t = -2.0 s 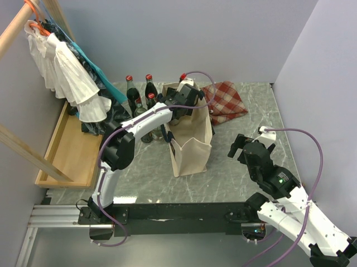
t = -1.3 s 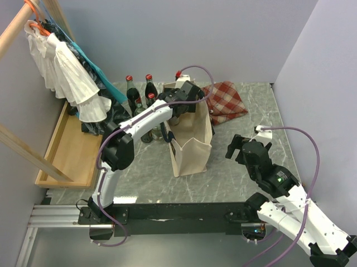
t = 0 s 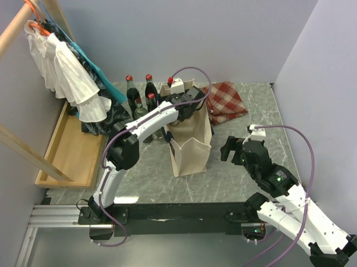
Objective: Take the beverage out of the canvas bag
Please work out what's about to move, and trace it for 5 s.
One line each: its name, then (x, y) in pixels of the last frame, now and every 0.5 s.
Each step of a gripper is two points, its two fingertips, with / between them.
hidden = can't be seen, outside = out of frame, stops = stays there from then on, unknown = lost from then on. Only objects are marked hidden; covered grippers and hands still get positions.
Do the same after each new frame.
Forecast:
blue and silver drink can: (175, 116) (175, 116) (175, 116) (175, 116) (175, 116) hidden hidden hidden hidden hidden (183, 108)
robot's left gripper: (167, 113)/(183, 108) (167, 111)/(182, 106) (168, 113)/(183, 109) (170, 112)/(179, 110) (170, 112)/(179, 110) (172, 110)/(180, 109) (173, 107)/(182, 106) (175, 103)/(185, 103) (178, 96)/(188, 96) (179, 96)/(190, 97) (178, 99)/(188, 102)
robot's right gripper: (222, 148)/(242, 150) (222, 148)/(242, 150) (223, 148)/(243, 150) (223, 148)/(243, 150) (223, 148)/(243, 150) (223, 148)/(243, 150) (223, 148)/(243, 150) (223, 147)/(243, 150) (224, 147)/(245, 150) (228, 145)/(248, 149) (229, 145)/(249, 149)

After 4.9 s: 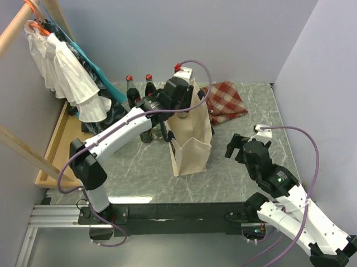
blue and silver drink can: (183, 108) (184, 110) (185, 108) (183, 102) (176, 94) (165, 91) (156, 100) (153, 113) (154, 123) (153, 128) (155, 131)
robot's left gripper: (178, 100)/(188, 102) (177, 101)/(186, 105) (181, 100)/(189, 105) (174, 92)/(184, 97) (168, 83)/(177, 88) (154, 84)/(165, 88) (147, 94)/(157, 98) (143, 105)/(153, 109) (144, 116)/(154, 119) (142, 123)/(152, 125) (146, 126)/(156, 129)

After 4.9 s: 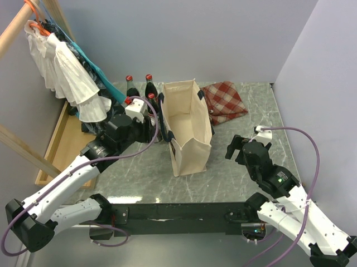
blue and silver drink can: (155, 131) (158, 136) (158, 138) hidden hidden hidden hidden hidden hidden hidden hidden
robot's left gripper: (145, 125)/(155, 128) (151, 131)/(160, 134) (151, 132)/(160, 135) (151, 137)/(160, 139) (150, 136)/(160, 138) (152, 137)/(161, 138) (152, 137)/(162, 138) (152, 137)/(162, 138) (151, 137)/(163, 138) (149, 134)/(165, 136) (148, 131)/(164, 133)

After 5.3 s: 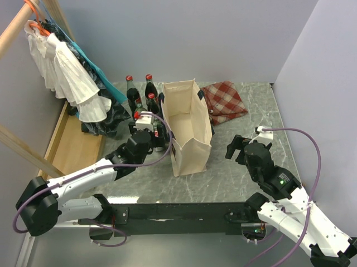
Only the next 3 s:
robot's left gripper: (146, 130)/(163, 131) (143, 121)/(162, 123) (134, 109)/(155, 112) (125, 102)/(145, 103) (114, 94)/(132, 94) (114, 93)/(132, 93) (114, 97)/(131, 97)
robot's right gripper: (228, 146)/(249, 150) (228, 146)/(249, 150) (228, 146)/(249, 150) (228, 146)/(248, 150) (231, 145)/(251, 150) (249, 138)/(269, 147) (241, 132)/(262, 140)

